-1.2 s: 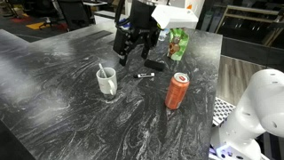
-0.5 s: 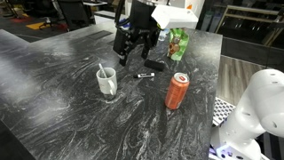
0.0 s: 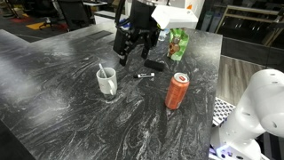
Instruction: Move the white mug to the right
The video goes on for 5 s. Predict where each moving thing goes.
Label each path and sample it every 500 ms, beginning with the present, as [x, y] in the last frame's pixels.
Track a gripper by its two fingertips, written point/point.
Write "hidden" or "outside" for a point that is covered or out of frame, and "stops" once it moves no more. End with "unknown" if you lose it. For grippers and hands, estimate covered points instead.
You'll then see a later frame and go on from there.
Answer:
white mug: [107, 82] [107, 82] [107, 82] [107, 82] [107, 82] [107, 82] [107, 82] [107, 82] [107, 82] [107, 77] [107, 72]
gripper: [142, 56]/[123, 63] [136, 57]/[118, 64] [130, 58]/[111, 64] [131, 58]/[112, 62] [124, 71]/[104, 75] [119, 77]/[99, 81] [119, 77]/[100, 82] [117, 80]/[99, 85] [113, 84]/[105, 87] [111, 85]/[107, 86] [111, 76]/[108, 77]

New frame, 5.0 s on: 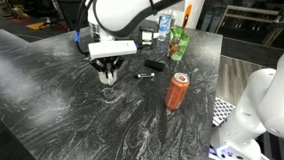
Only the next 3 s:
white mug: [107, 72] [117, 55] [133, 46] [137, 50] [137, 54] [136, 58] [135, 61]
gripper: [111, 76]/[108, 77] [120, 58]/[116, 59] [135, 48]/[132, 47] [139, 52]/[136, 51] [138, 60]/[135, 60] [138, 62]/[134, 62] [141, 62]/[128, 62]

